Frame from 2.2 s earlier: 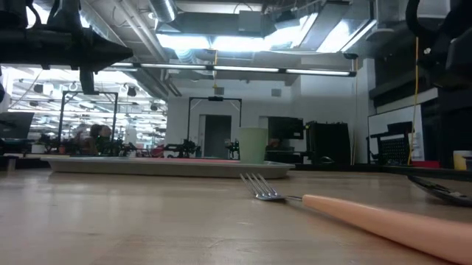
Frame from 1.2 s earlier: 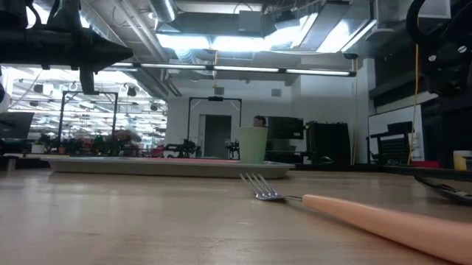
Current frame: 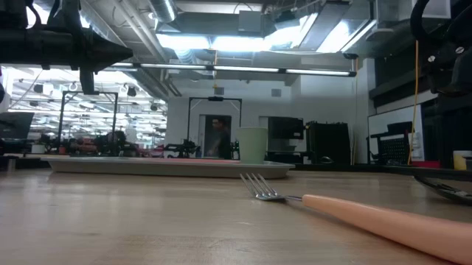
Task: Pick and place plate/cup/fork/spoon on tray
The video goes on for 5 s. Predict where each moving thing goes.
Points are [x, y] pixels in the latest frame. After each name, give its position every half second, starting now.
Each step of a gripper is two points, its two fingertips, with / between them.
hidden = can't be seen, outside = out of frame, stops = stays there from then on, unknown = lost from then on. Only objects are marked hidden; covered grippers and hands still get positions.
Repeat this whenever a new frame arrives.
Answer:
metal spoon: [451, 191] [451, 191] [450, 191] [449, 191] [438, 194] [413, 181] [396, 162] [389, 152] [397, 179] [406, 191] [406, 191]
robot's right gripper: outside outside outside outside outside [400, 181]/[400, 181] [380, 171]/[380, 171] [360, 159]/[360, 159] [373, 176]/[373, 176] [381, 175]/[383, 175] [383, 175]/[392, 173]

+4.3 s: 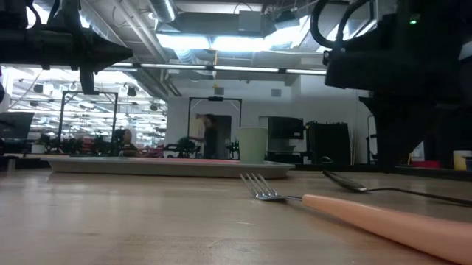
metal spoon: [406, 191] [406, 191] [406, 191] [406, 191] [369, 175] [308, 149] [268, 138] [268, 160] hidden hidden hidden
robot's right gripper: [382, 175]/[383, 174] [386, 175]/[389, 174] [388, 181]/[402, 178] [387, 204]/[400, 200] [391, 204]/[392, 204] [296, 140]/[296, 140] [261, 132]/[261, 132] [256, 152]/[259, 153] [253, 165]/[258, 166] [253, 157]/[260, 159] [266, 163]/[274, 164]

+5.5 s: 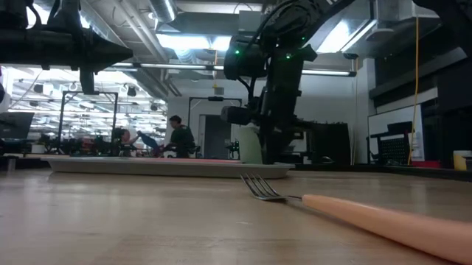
fork with orange handle: [373, 219] [373, 219] [373, 219] [373, 219] [373, 219] [373, 219] [373, 219] [373, 219] [373, 219] [373, 219] [375, 207]
robot's right gripper: [264, 165]/[265, 165] [259, 169]/[259, 169] [252, 168]/[252, 168] [239, 131]/[240, 131] [283, 128]/[284, 129] [272, 136]/[274, 136] [300, 172]/[303, 172] [275, 163]/[277, 163] [252, 161]/[255, 162] [320, 122]/[322, 122] [328, 215]/[331, 215]

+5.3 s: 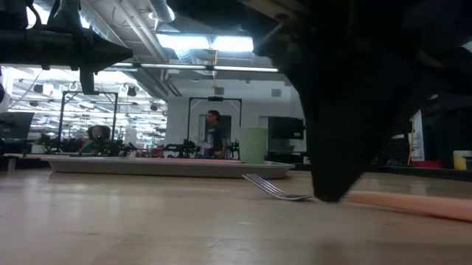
fork with orange handle: [376, 199] [378, 199] [378, 199] [328, 194] [278, 189] [216, 184] [150, 180] stops
robot's right gripper: [318, 209]/[320, 209] [434, 174]/[436, 174] [444, 180]/[445, 180] [395, 192]/[395, 192] [339, 200]/[339, 200] [200, 178]/[200, 178] [124, 107]/[126, 108] [239, 72]/[240, 72] [337, 106]/[337, 106] [360, 84]/[359, 84] [385, 67]/[383, 68]

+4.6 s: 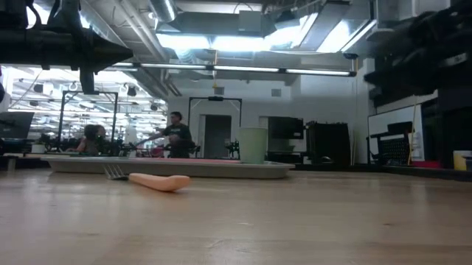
fork with orange handle: [150, 180] [150, 180] [150, 180] [150, 180] [150, 180] [150, 180] [150, 180] [150, 180] [150, 180] [120, 182] [67, 179]
robot's left gripper: [133, 53]/[133, 53] [133, 53]/[133, 53] [133, 53]/[133, 53] [132, 44]/[132, 44] [128, 14]/[128, 14] [192, 55]/[192, 55] [191, 126]/[191, 126] [177, 160]/[177, 160] [174, 168]/[174, 168] [164, 188]/[164, 188] [110, 196]/[110, 196]
robot's right gripper: [367, 75]/[366, 76] [387, 57]/[386, 58] stops

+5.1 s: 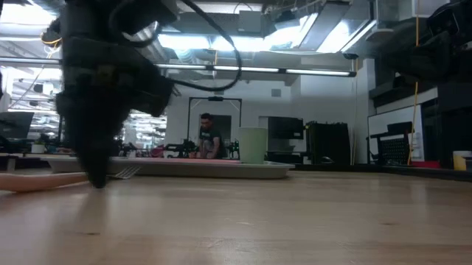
fork with orange handle: [56, 179] [58, 178] [58, 178] [58, 178] [58, 178] [58, 178] [58, 178] [58, 178] [58, 178] [58, 176] [78, 149]
robot's left gripper: [99, 192]/[99, 192] [116, 117]/[116, 117] [104, 150]/[104, 150] [130, 155]/[130, 155] [126, 152]/[132, 150] [111, 144]/[122, 135] [37, 160]/[53, 155] [50, 160]/[66, 157] [62, 176]/[76, 176] [46, 193]/[56, 194] [84, 156]/[88, 154]

